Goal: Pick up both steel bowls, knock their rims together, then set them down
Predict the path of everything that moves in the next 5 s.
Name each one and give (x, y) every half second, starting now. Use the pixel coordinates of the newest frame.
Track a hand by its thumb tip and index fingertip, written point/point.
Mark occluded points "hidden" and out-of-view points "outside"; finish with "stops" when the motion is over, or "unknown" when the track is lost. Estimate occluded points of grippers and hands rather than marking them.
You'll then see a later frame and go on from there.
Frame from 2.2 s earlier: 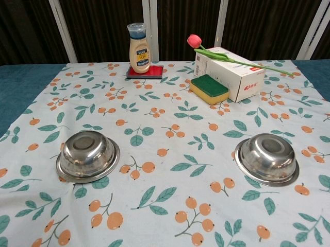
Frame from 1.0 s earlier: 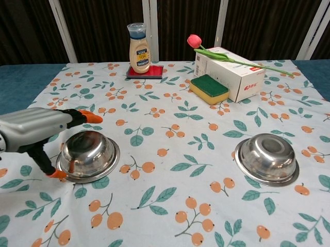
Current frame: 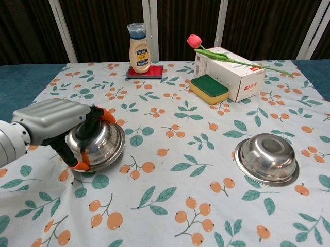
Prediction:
steel bowl: (95, 146) (75, 94) (47, 74) (49, 78) (50, 82) (62, 89) (82, 91) (95, 73) (122, 52) (149, 51) (161, 58)
steel bowl: (267, 160) (267, 160) (267, 160) (267, 160) (266, 160) (268, 146) (289, 94) (320, 38) (293, 54) (259, 65) (234, 65)
left robot hand: (89, 167)/(115, 121) (72, 120)/(95, 65) (42, 100)/(68, 42) (44, 104)/(70, 47) (46, 107)/(70, 53) (57, 114)/(81, 61) (78, 117)/(101, 61) (93, 102)/(113, 37) (122, 85)/(137, 9) (148, 87)/(164, 7) (158, 96)/(177, 12)
right robot hand: outside (329, 149)/(319, 96) (297, 177)/(254, 122) (279, 174)/(241, 127) (278, 178)/(242, 133) (279, 162)/(248, 118) (298, 103)/(281, 66) (328, 35)/(327, 18) (312, 45)/(306, 44) (276, 53)/(271, 63) (251, 51)/(248, 67)

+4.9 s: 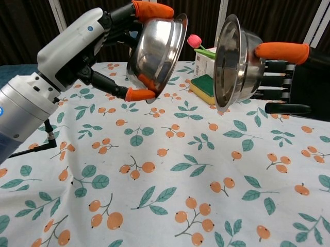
steel bowl: (158, 58) (170, 60) (177, 64) (180, 56) (176, 44) (185, 53) (183, 49) (165, 38) (122, 80) (109, 123) (104, 147)
steel bowl: (238, 64) (223, 66) (217, 63) (217, 60) (232, 57) (216, 55) (218, 55) (256, 52) (300, 69) (317, 125) (311, 166)
left robot hand: (156, 95)/(174, 13) (167, 100)/(188, 13) (173, 104)/(195, 17) (176, 100)/(198, 7) (172, 91)/(191, 0) (181, 98)/(203, 2) (180, 94)/(199, 0) (161, 85)/(178, 0) (114, 111)/(144, 40) (101, 148)/(129, 96) (92, 170)/(122, 120)
right robot hand: (255, 50)/(251, 66) (241, 51)/(237, 72) (237, 47)/(233, 70) (240, 47)/(235, 70) (254, 43)/(247, 67) (239, 41)/(234, 66) (237, 45)/(233, 68) (274, 45)/(266, 62) (309, 79)/(289, 41) (329, 138)/(301, 95) (327, 181)/(289, 130)

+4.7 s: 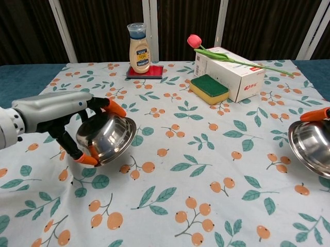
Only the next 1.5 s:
steel bowl: (106, 138) (103, 152) (103, 155) (103, 155)
steel bowl: (320, 148) (305, 177) (297, 181) (296, 180)
left robot hand: (98, 163)/(126, 114) (87, 175)/(119, 125) (97, 168)/(129, 110) (20, 163)/(53, 103)
right robot hand: (329, 162)/(300, 118) (324, 194)/(281, 138) (313, 185)/(271, 124) outside

